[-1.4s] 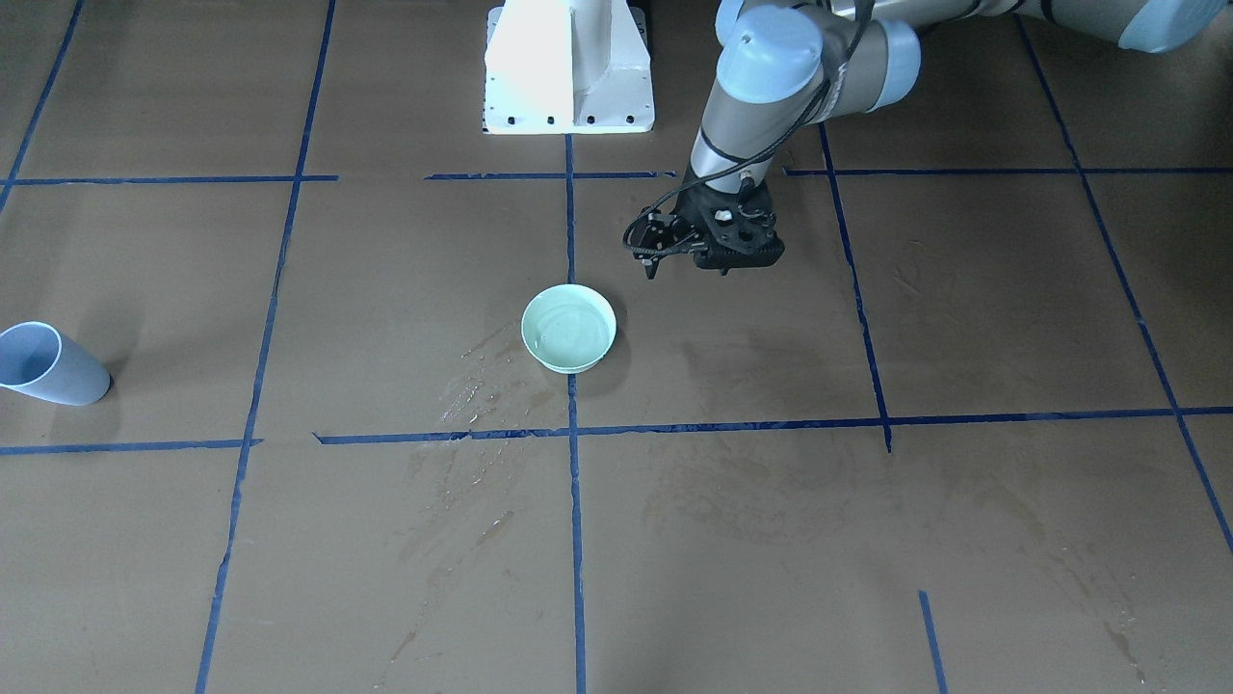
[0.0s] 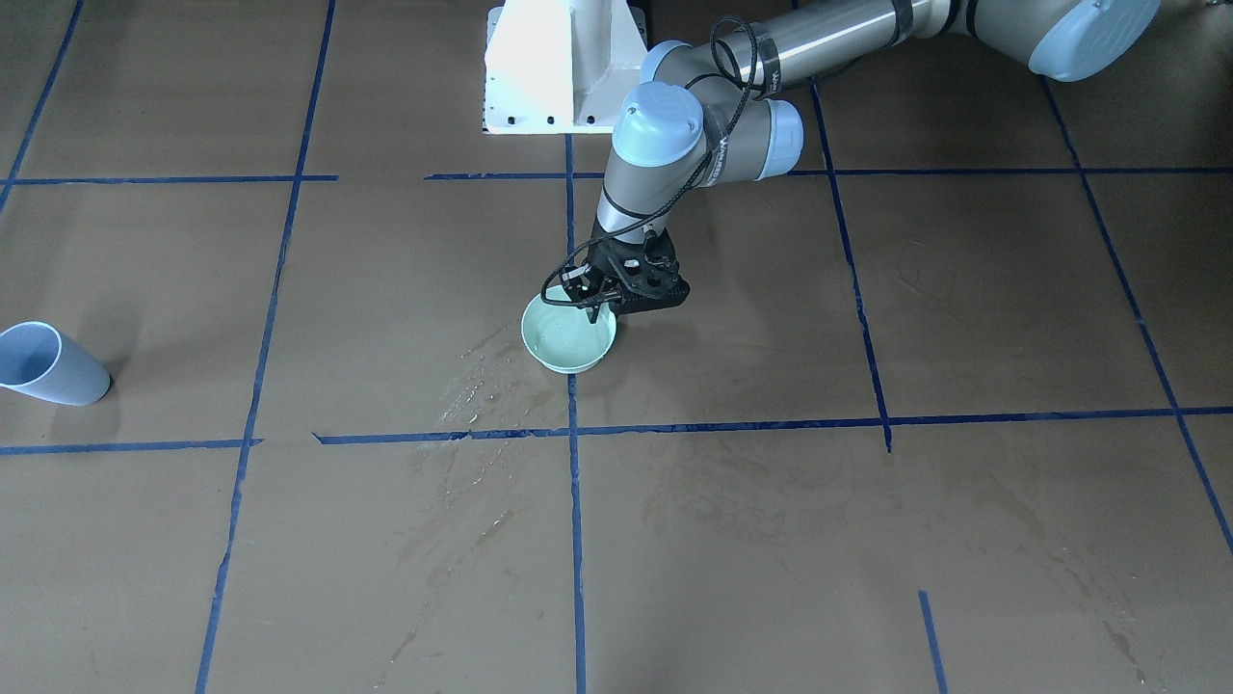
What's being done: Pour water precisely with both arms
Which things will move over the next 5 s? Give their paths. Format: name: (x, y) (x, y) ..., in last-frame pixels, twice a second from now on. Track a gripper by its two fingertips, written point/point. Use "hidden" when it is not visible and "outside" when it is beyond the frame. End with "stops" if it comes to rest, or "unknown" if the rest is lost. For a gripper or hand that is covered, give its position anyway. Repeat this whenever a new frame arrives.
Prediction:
pale green bowl: (568, 328) (576, 326) (583, 324) (704, 316) (840, 300) (977, 285) (996, 290) (1000, 296) stops
robot's left gripper: (610, 318)/(587, 321) (598, 318)/(597, 318) (621, 322)/(619, 322) (753, 325)/(751, 325) (946, 321)/(944, 320) (1020, 295)/(1018, 295) (1030, 299)/(1029, 299) (1038, 304)/(1026, 302) (1064, 308)/(1016, 301) (1137, 314)/(1074, 303) outside/(1179, 285)

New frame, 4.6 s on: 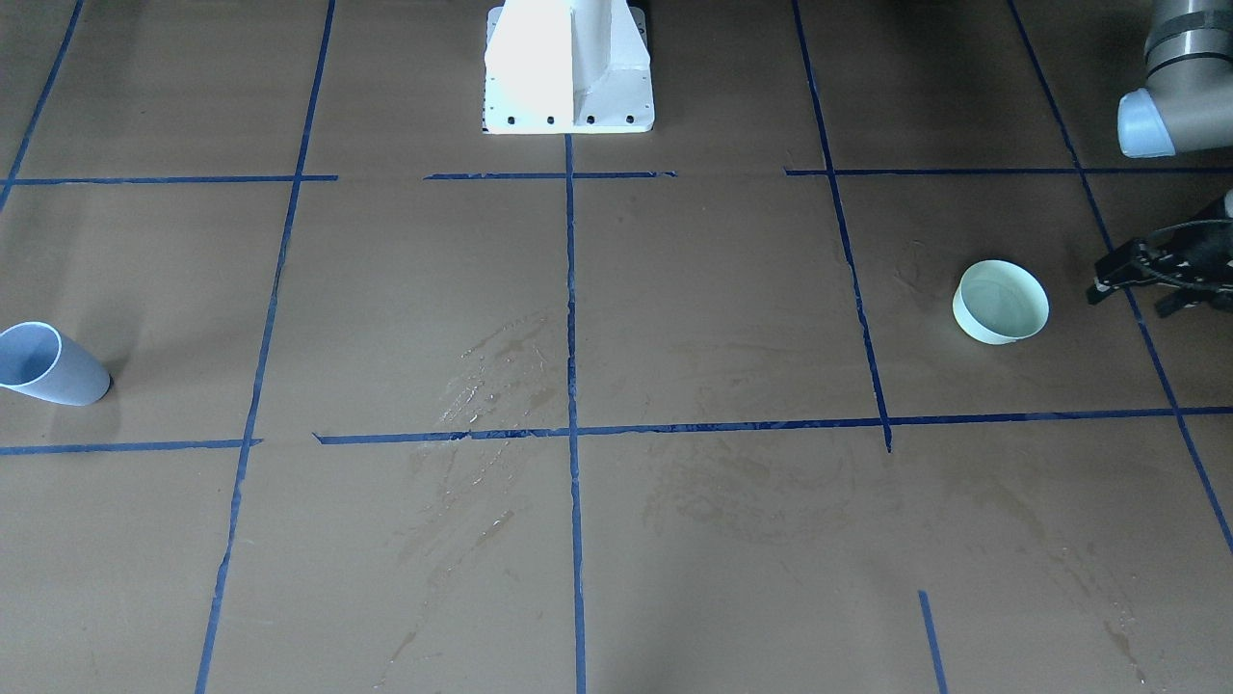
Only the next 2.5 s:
robot's left gripper: (1153, 314)/(1089, 302) outside/(1193, 281) outside outside stops

